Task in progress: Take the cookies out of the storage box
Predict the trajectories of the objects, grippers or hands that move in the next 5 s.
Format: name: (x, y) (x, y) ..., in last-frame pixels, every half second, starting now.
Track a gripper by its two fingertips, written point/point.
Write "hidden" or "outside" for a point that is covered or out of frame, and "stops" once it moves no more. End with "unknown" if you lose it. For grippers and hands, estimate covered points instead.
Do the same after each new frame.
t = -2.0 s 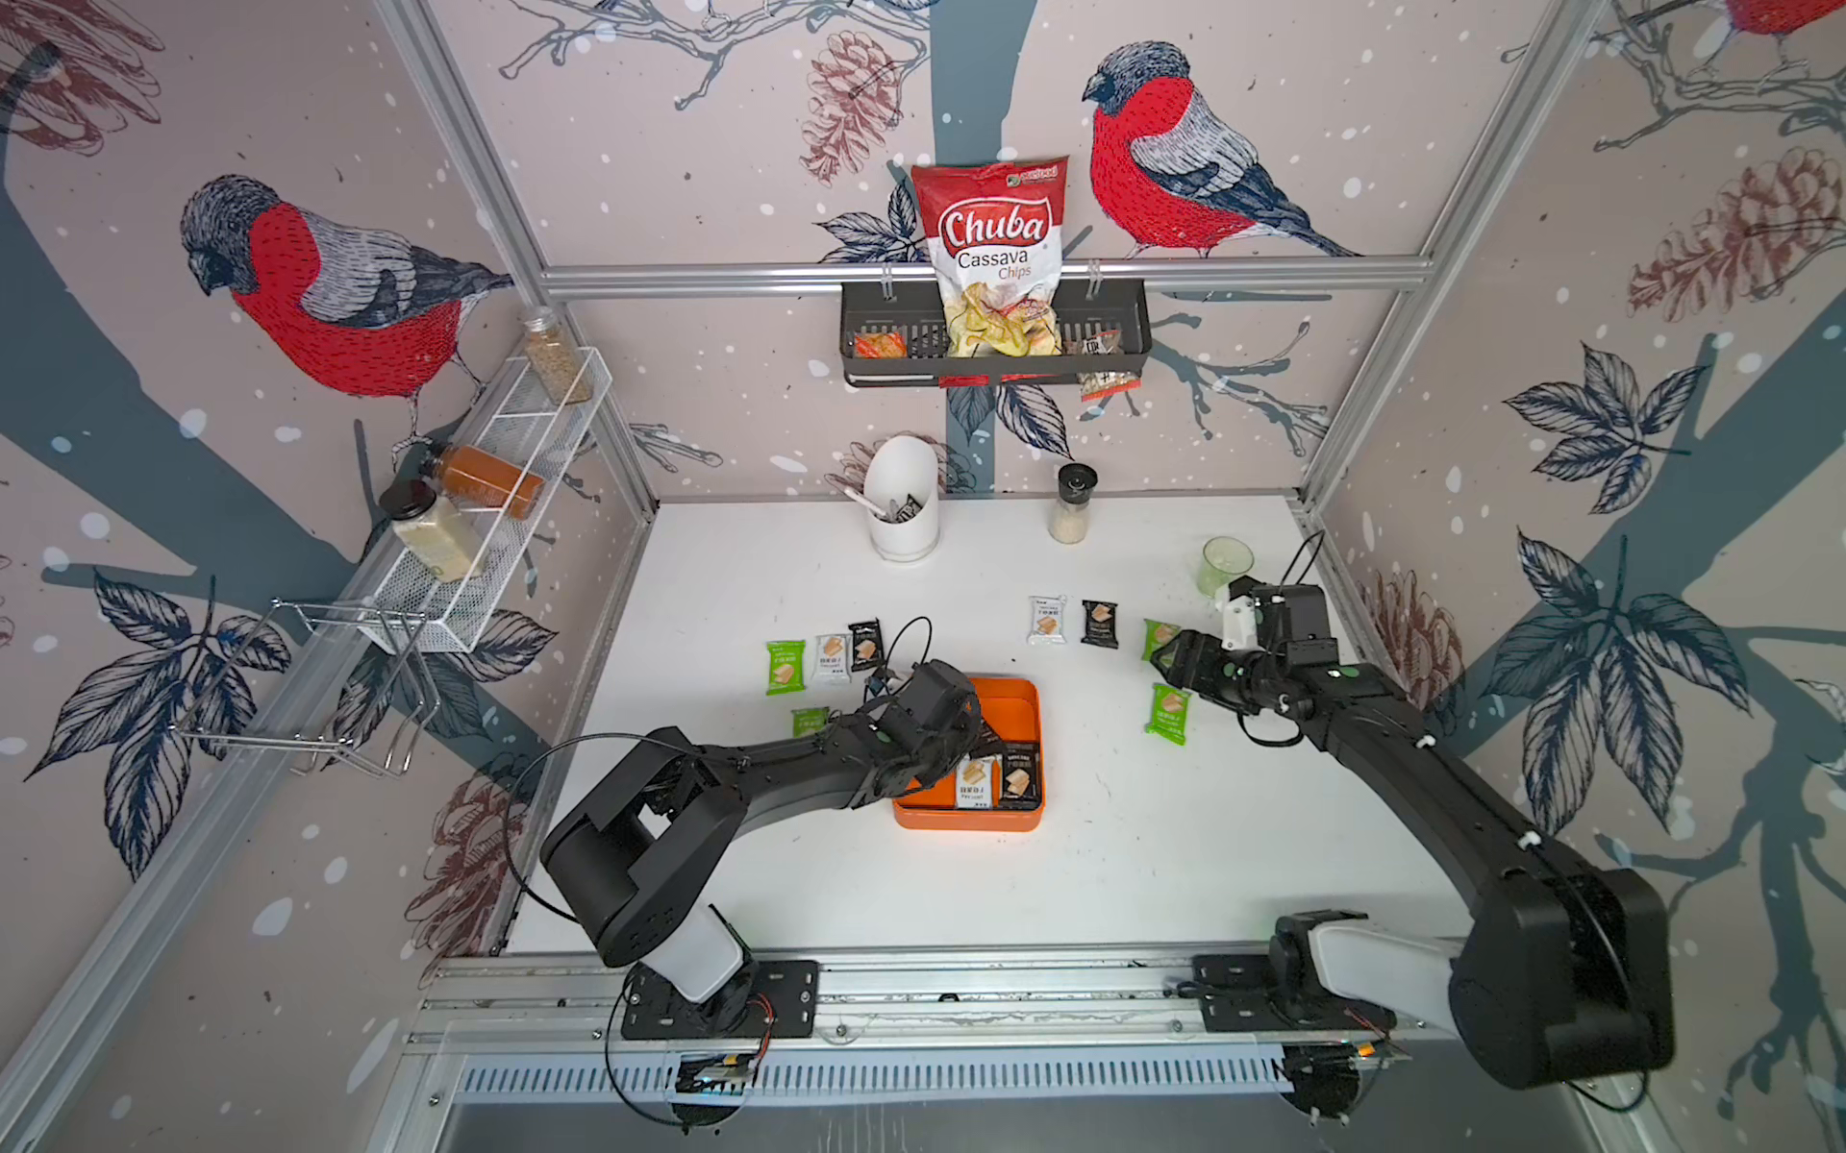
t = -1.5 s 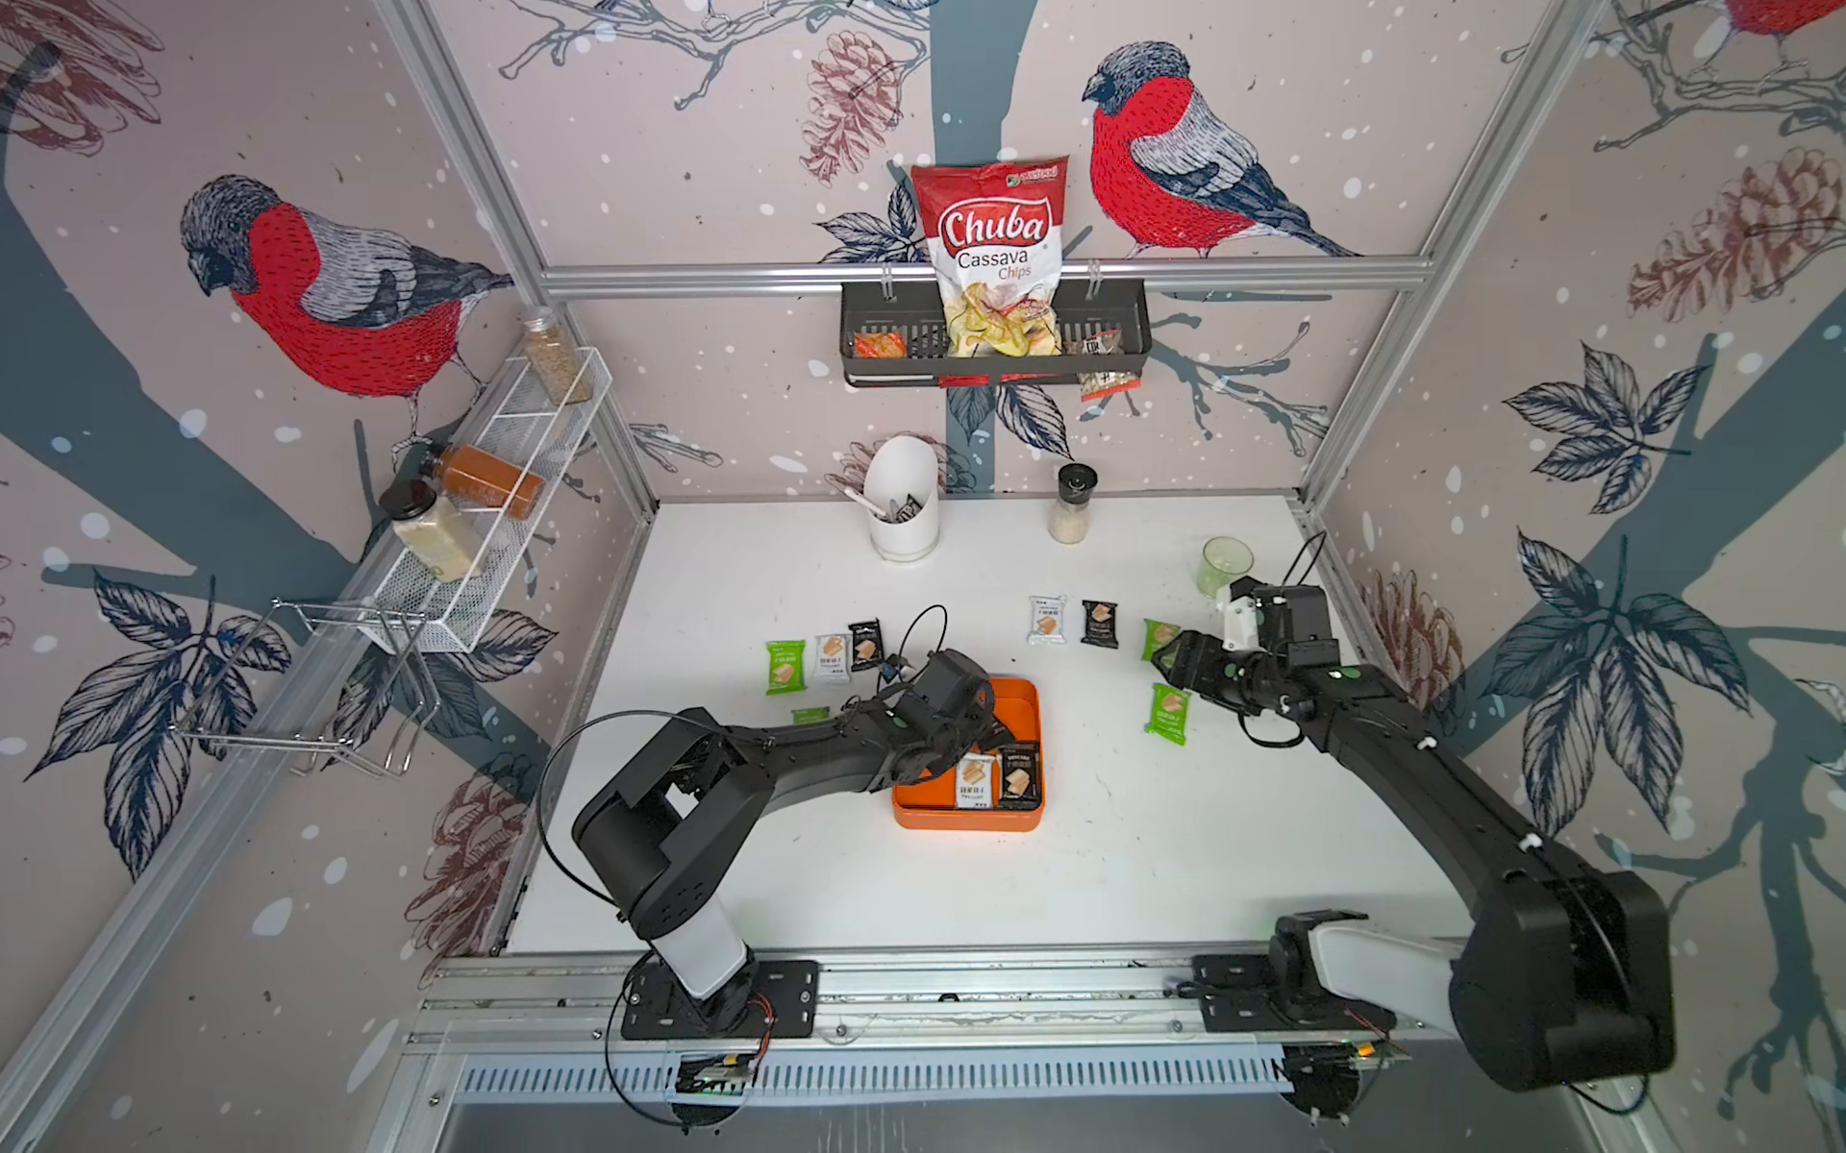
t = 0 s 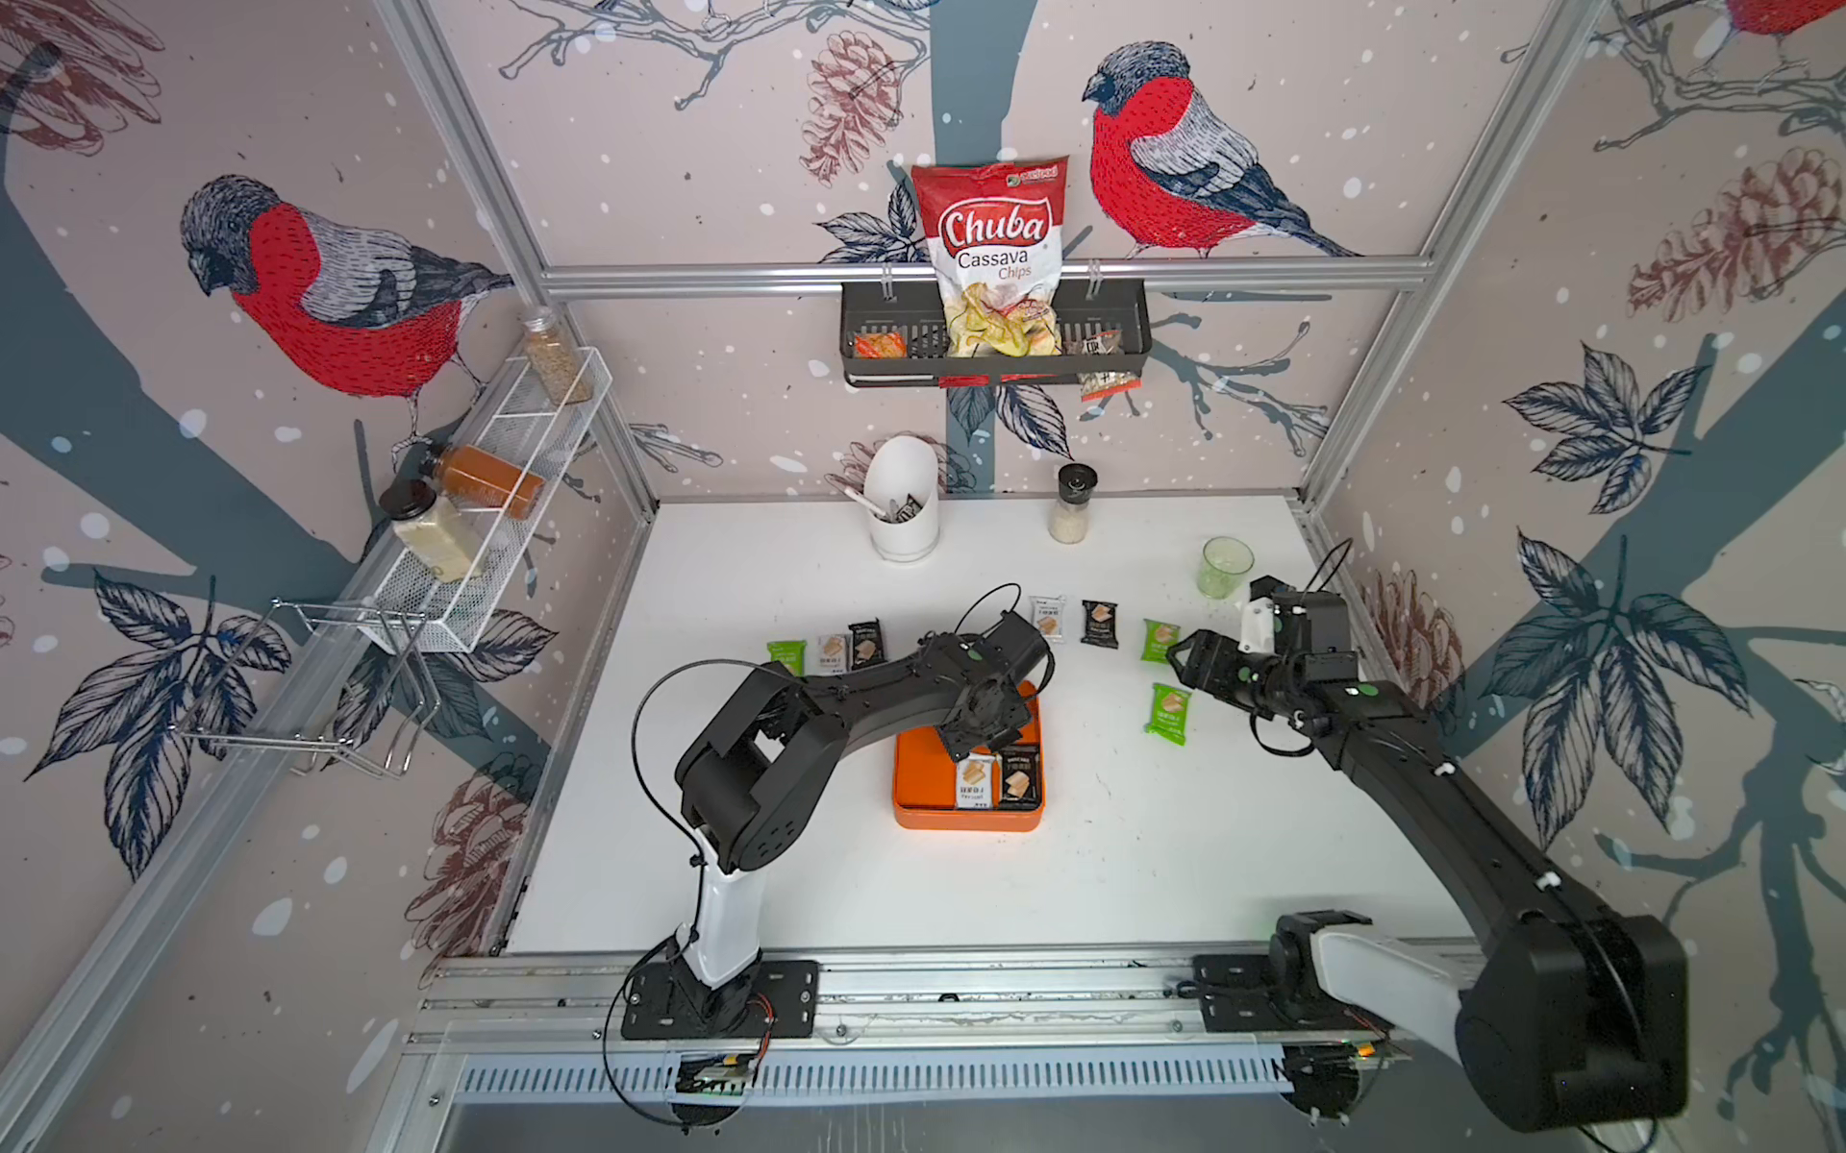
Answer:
black cookie packet: (1018, 775) (1018, 775) (1012, 767) (1003, 750) (965, 734) (921, 722) (877, 709) (857, 724) stops
robot's left gripper: (967, 741)/(1008, 717) (970, 734)/(1012, 715) (963, 729)/(998, 714) (967, 726)/(992, 714) (965, 728)/(990, 714) (957, 706)/(984, 693) (871, 679)/(900, 669) (840, 706)/(868, 701) (847, 723)/(875, 720) (833, 707)/(878, 700) (860, 691)/(907, 681)
robot's right gripper: (1169, 653)/(1210, 670) (1168, 656)/(1209, 673) (1168, 656)/(1208, 674) (1168, 655)/(1209, 673) (1166, 655)/(1206, 673) (1127, 654)/(1167, 670) (1080, 643)/(1122, 658) (1065, 626)/(1107, 641) (1066, 616)/(1108, 632) (1073, 618)/(1116, 634) (1094, 626)/(1136, 641)

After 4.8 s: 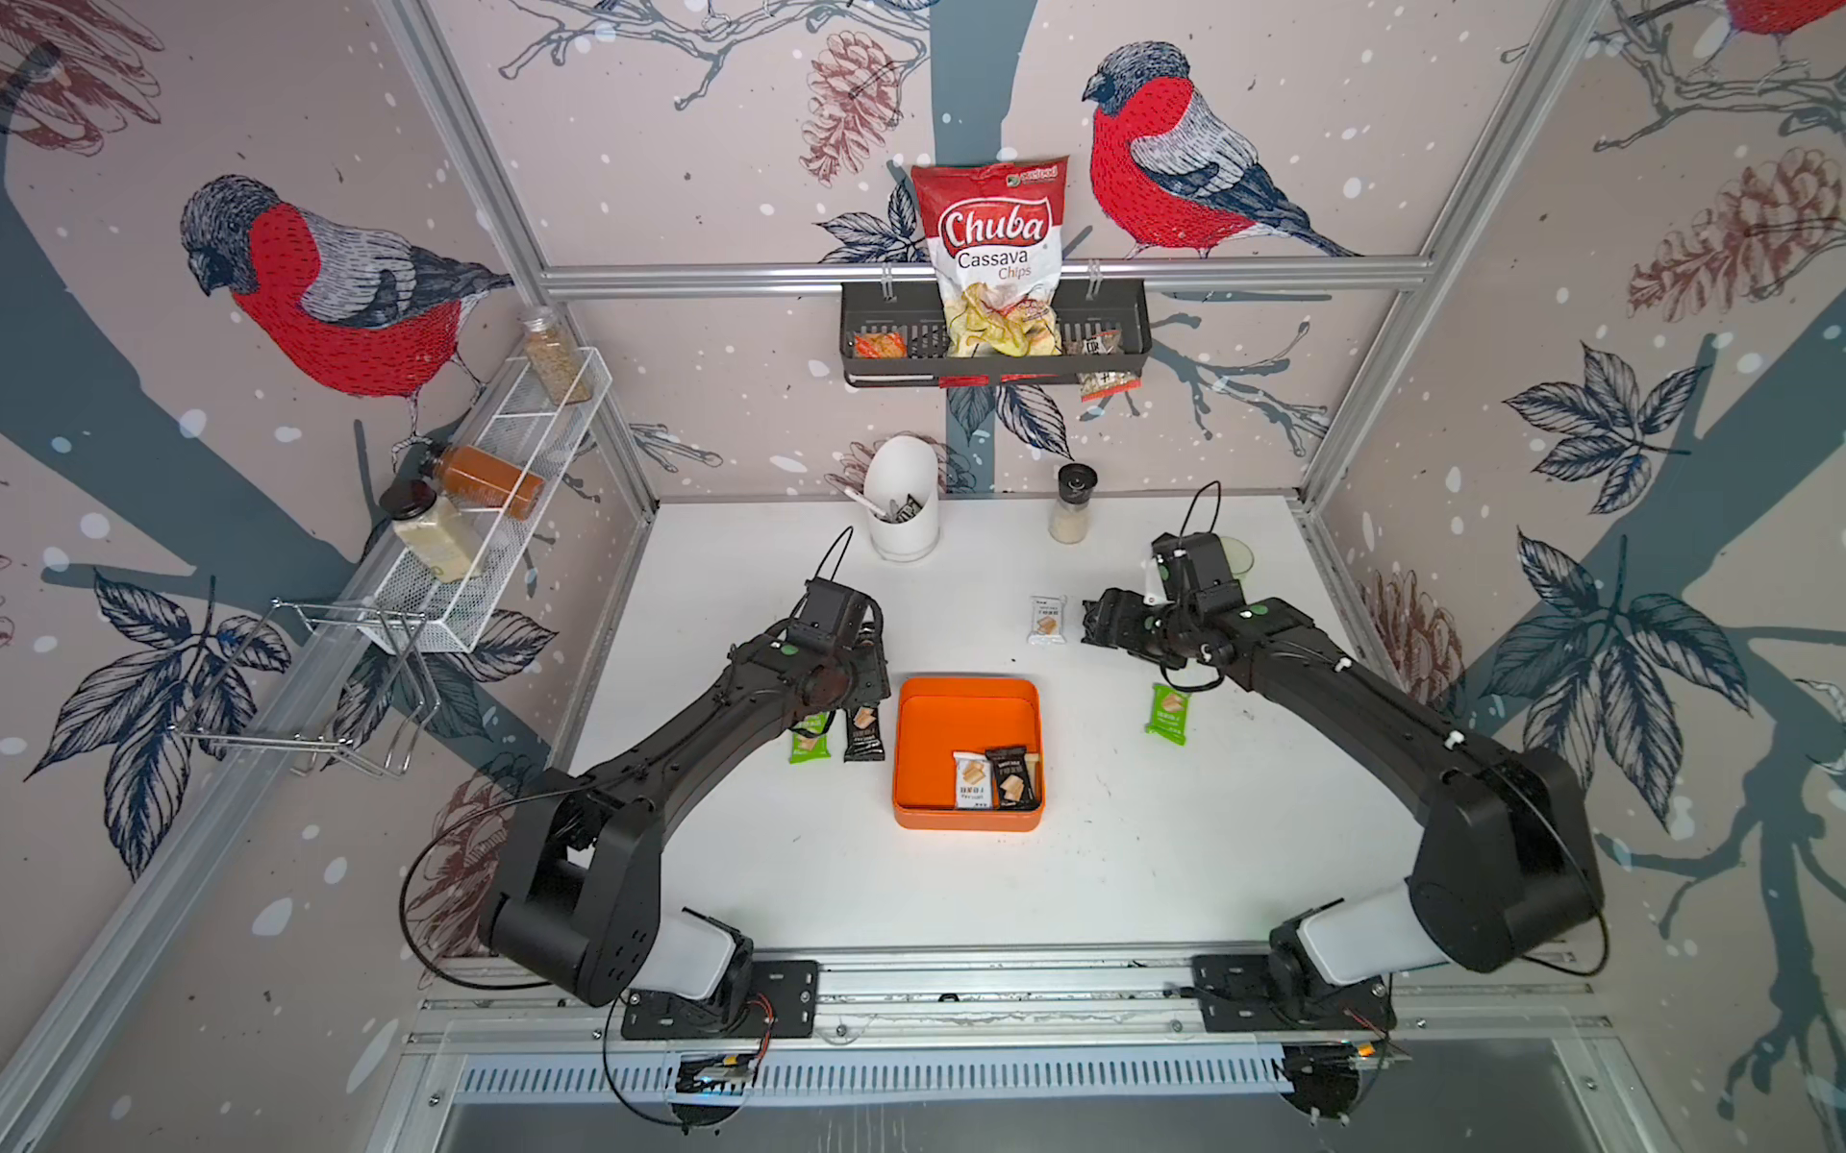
white cookie packet: (975, 778) (975, 778) (975, 778) (975, 778) (967, 780) (960, 781) (960, 781) (971, 766) (940, 740) (821, 737) (773, 738)
robot's left gripper: (833, 685)/(880, 675) (899, 722)/(947, 715) (935, 761)/(981, 762) (947, 772)/(992, 777) (936, 770)/(980, 778) (934, 774)/(980, 781) (941, 775)/(972, 779) (957, 744)/(987, 746) (931, 715)/(961, 714) (821, 722)/(851, 715) (740, 729)/(770, 722)
robot's right gripper: (1086, 620)/(1128, 636) (1103, 636)/(1145, 652) (1118, 636)/(1158, 654) (1127, 633)/(1166, 652) (1130, 633)/(1170, 651) (1130, 635)/(1170, 654) (1131, 636)/(1171, 655) (1134, 635)/(1174, 654) (1137, 642)/(1177, 659) (1110, 640)/(1150, 656) (1102, 633)/(1142, 649)

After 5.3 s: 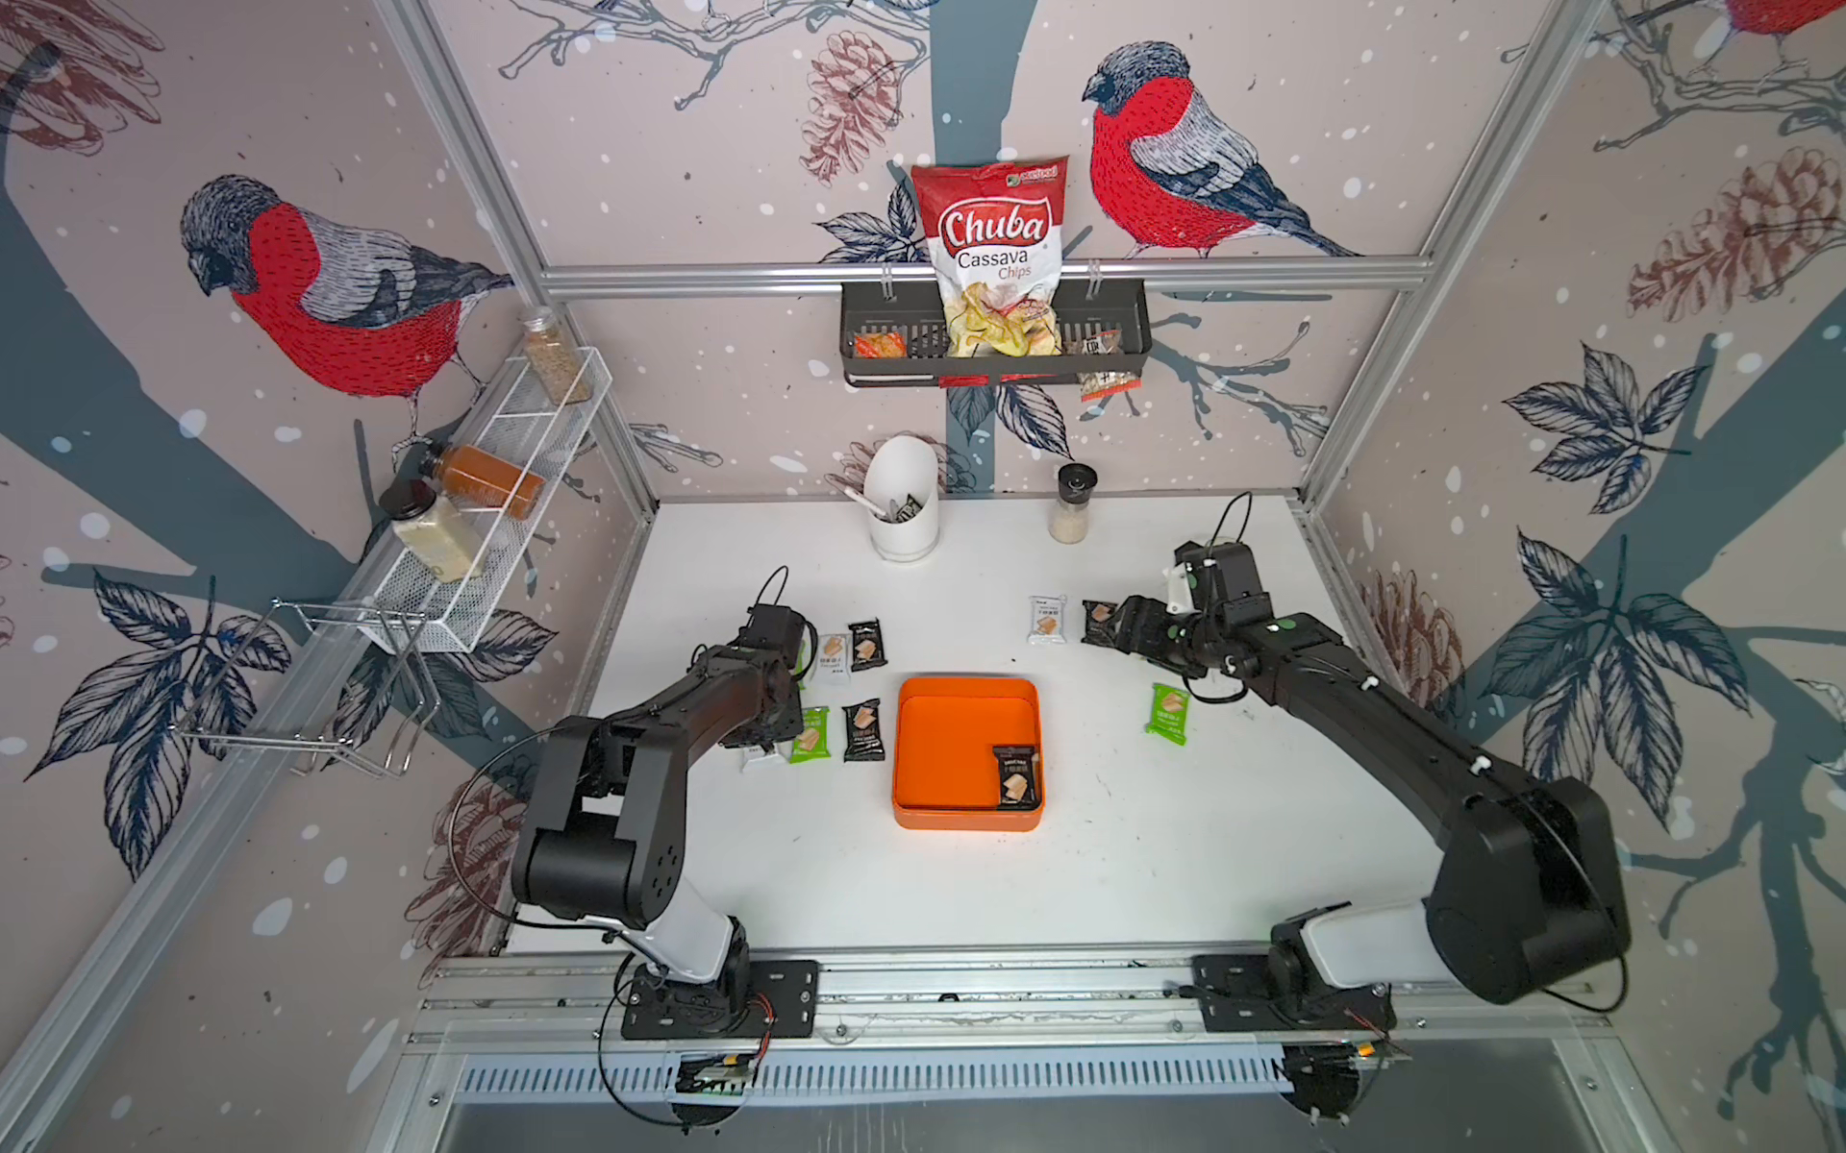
robot's left gripper: (742, 731)/(772, 727) (736, 728)/(779, 723) (753, 709)/(797, 693) (807, 713)/(848, 693) (811, 701)/(851, 682) (811, 689)/(852, 673) stops
robot's right gripper: (1104, 627)/(1145, 643) (1103, 628)/(1145, 644) (1069, 676)/(1113, 683) (1011, 712)/(1057, 711) (954, 740)/(1002, 736) (977, 775)/(1027, 774) (984, 766)/(1033, 765) (978, 750)/(1028, 747) (990, 755)/(1037, 752) (990, 753)/(1031, 751) (990, 746)/(1019, 745)

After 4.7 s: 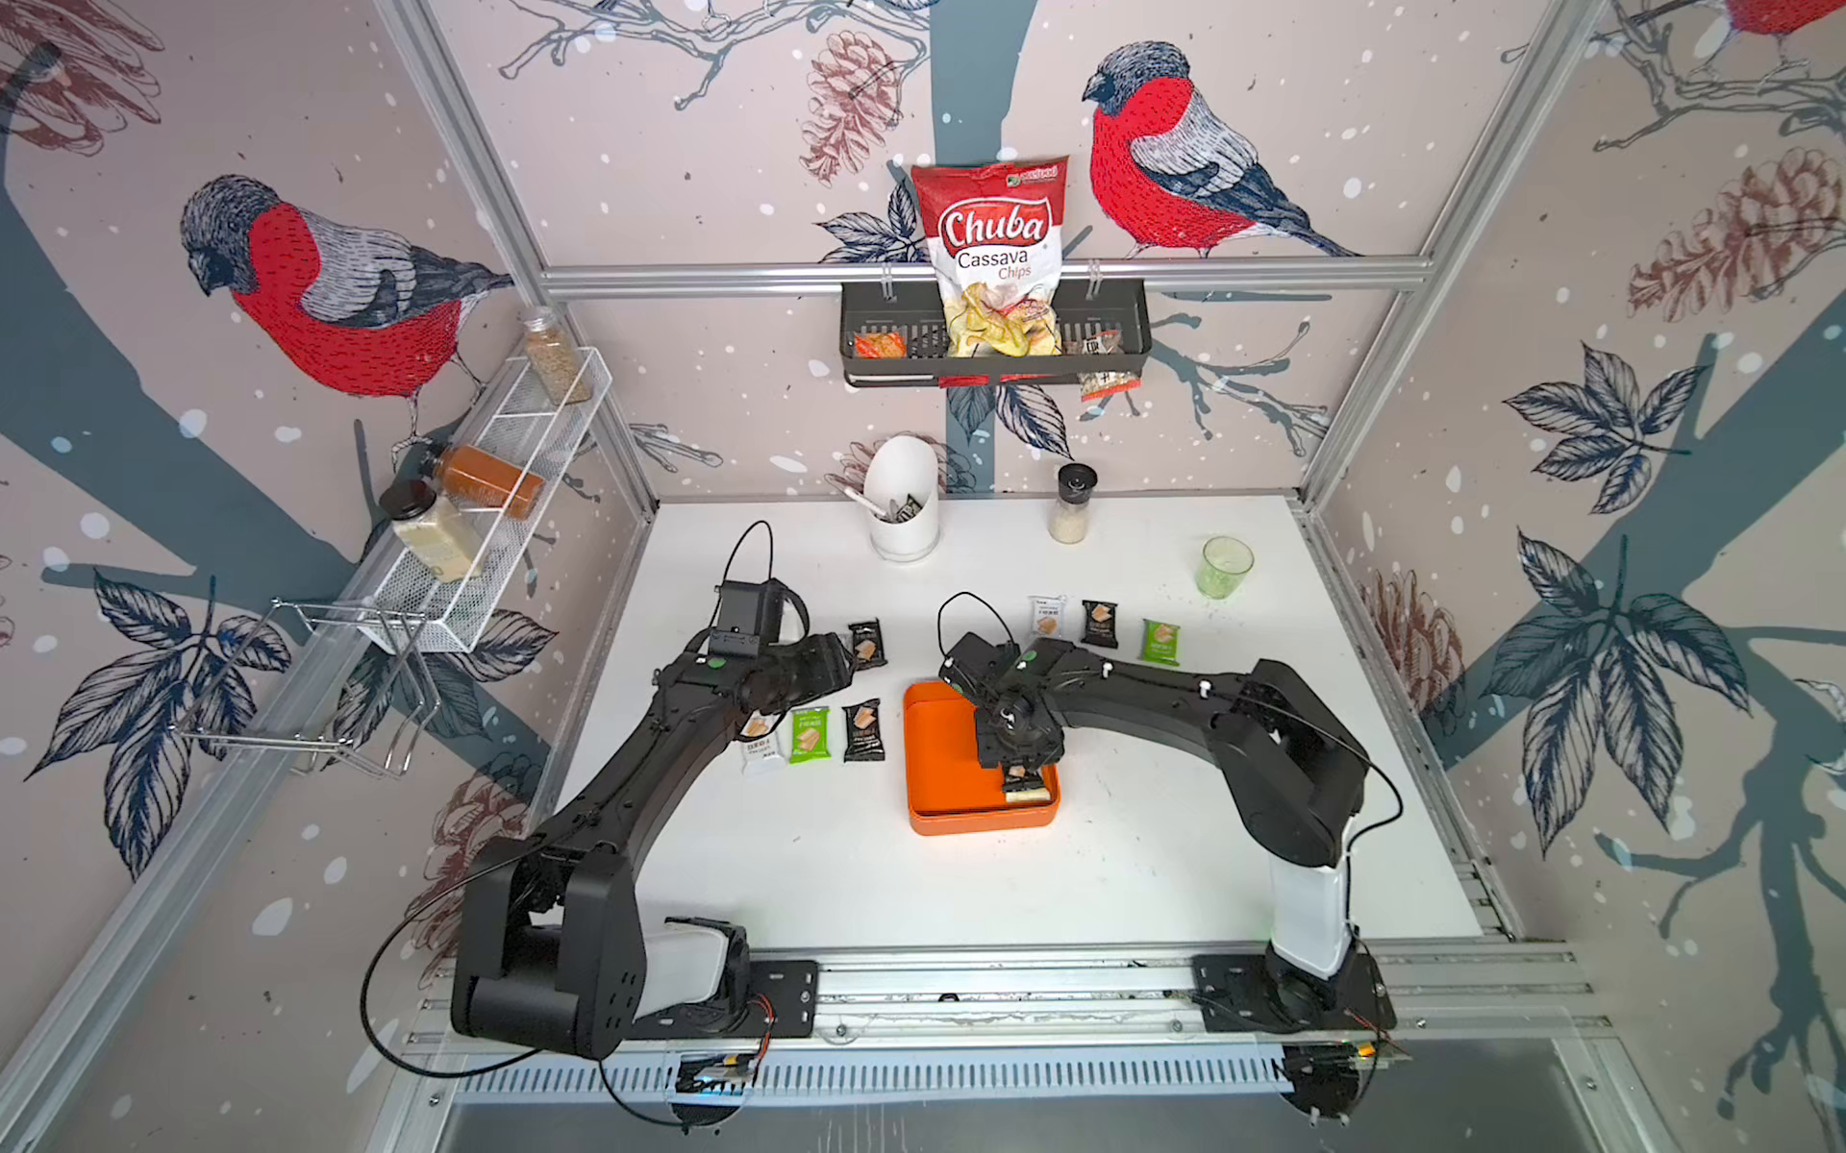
black cookie packet: (1021, 764) (1003, 742) (1022, 712) (1089, 681) (1118, 697) (1115, 695) (1111, 692) (1111, 692) hidden hidden (1111, 692)
robot's right gripper: (993, 755)/(1029, 752) (979, 734)/(1009, 732) (989, 686)/(1018, 687) (1083, 664)/(1112, 668) (1100, 683)/(1128, 688) (1086, 682)/(1132, 690) (1054, 654)/(1107, 659) (982, 679)/(1029, 677) (977, 735)/(1019, 730) (986, 759)/(1029, 755) (959, 738)/(1002, 736)

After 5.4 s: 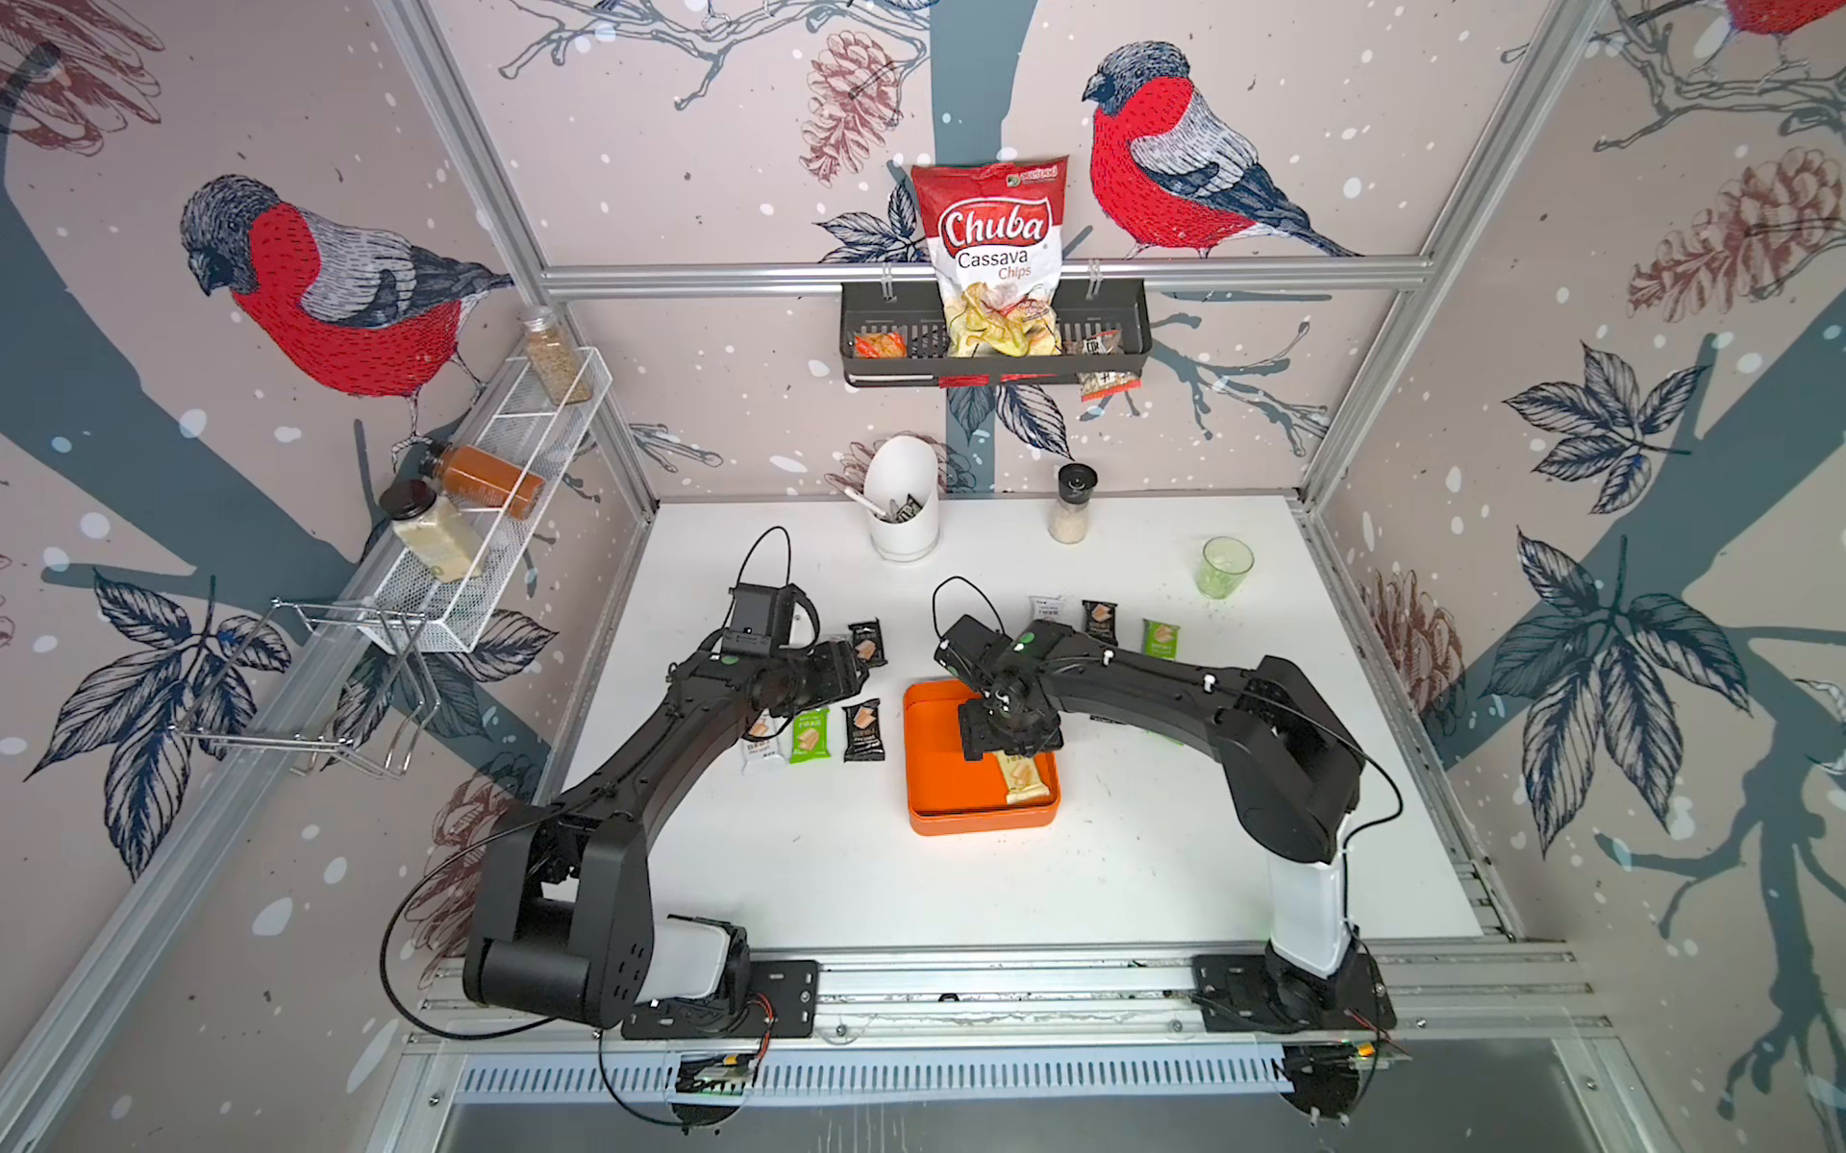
pale yellow cookie packet: (1018, 770) (1018, 772) (1017, 773) (1009, 765) (998, 735) (1027, 697) (1114, 737) (1125, 781) stops
robot's left gripper: (827, 686)/(866, 672) (827, 687)/(866, 674) (825, 686)/(865, 673) (825, 686)/(864, 672) (824, 688)/(863, 674) (824, 686)/(864, 672) (826, 685)/(865, 671) (829, 685)/(868, 671) (817, 685)/(857, 671) (724, 659)/(791, 643) (710, 666)/(779, 656)
robot's right gripper: (975, 750)/(1028, 743) (980, 766)/(1034, 758) (979, 771)/(1030, 763) (986, 768)/(1018, 762) (969, 725)/(999, 723) (1002, 666)/(1032, 668) (1108, 734)/(1140, 740) (1108, 766)/(1140, 774) (1095, 699)/(1154, 721) (1232, 648)/(1298, 677) (1234, 656)/(1303, 676)

